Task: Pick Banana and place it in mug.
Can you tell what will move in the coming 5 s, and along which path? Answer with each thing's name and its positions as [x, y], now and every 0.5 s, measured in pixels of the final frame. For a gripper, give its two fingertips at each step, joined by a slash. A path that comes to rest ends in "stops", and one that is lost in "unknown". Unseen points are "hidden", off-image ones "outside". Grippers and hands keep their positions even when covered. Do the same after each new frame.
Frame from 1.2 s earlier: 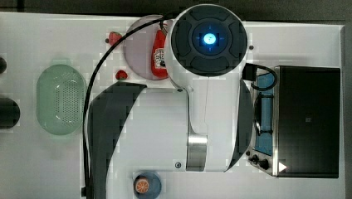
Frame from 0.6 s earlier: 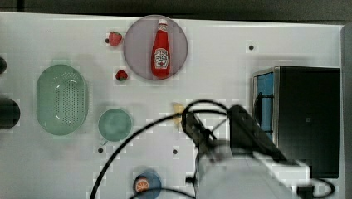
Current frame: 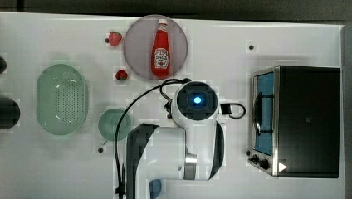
peeled toy banana: hidden [179, 116] [179, 116] hidden hidden hidden hidden [105, 140] hidden hidden hidden
gripper: [198, 131]/[176, 114] [201, 119]/[179, 109] [198, 130]/[178, 121] [189, 119]/[177, 115] [188, 114]/[178, 111] [192, 111]/[179, 106] [119, 120]/[104, 114] [98, 141]/[87, 135] [114, 131]/[99, 120] [125, 138]/[105, 122] [137, 126]/[114, 99]

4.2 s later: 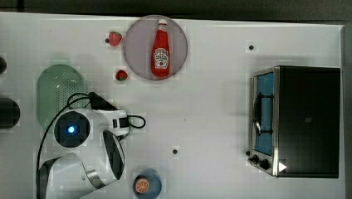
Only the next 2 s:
gripper: [118, 132]/[99, 118] [128, 139]/[108, 121] [155, 121]/[131, 89] [206, 142]/[185, 110] [210, 139]/[187, 106]

